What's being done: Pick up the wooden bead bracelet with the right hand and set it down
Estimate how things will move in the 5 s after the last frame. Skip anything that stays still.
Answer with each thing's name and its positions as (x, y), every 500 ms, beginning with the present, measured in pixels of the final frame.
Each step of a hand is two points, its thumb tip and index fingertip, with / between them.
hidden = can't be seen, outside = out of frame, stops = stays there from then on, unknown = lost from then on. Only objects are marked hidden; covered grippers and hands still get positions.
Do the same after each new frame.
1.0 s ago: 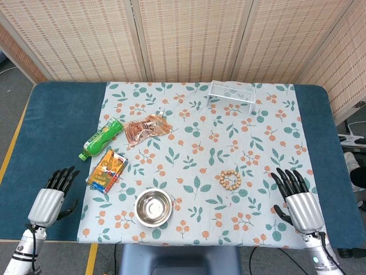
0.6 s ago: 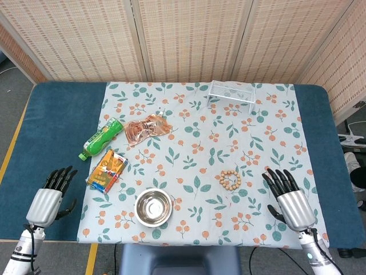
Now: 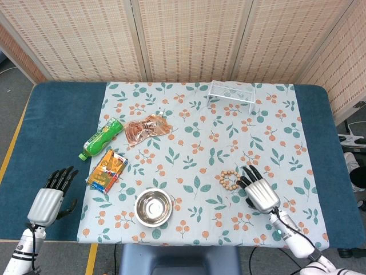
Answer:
wooden bead bracelet: (230, 180) (230, 180) (229, 182) (229, 183) (224, 189) (220, 183) (224, 186) (221, 190) (218, 192) (219, 192) (223, 191)
right robot hand: (247, 199)/(237, 182) (237, 196)/(229, 182) (233, 193)/(226, 183) (232, 193)/(226, 184) (225, 194)/(222, 187) (221, 185)/(217, 186) (225, 183)/(215, 191) (218, 186)/(209, 195) (214, 188)/(206, 197) (218, 189)/(208, 197) (222, 189)/(211, 195)

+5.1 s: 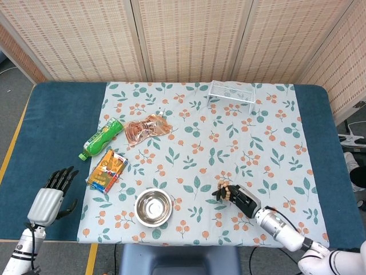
wooden bead bracelet: (224, 190) (224, 191) (222, 192) (221, 195) (218, 198) (217, 199) (217, 197) (221, 185) (223, 170) (222, 158) (222, 158)
right robot hand: (223, 188)/(212, 194) (222, 187)/(211, 195) (220, 187)/(211, 196) (218, 191)/(210, 199) (216, 195)/(208, 202) (214, 197)/(206, 203) (214, 196)/(206, 201) (219, 190)/(212, 191) (223, 182)/(217, 178) (228, 176)/(216, 158) (245, 180)/(237, 154)

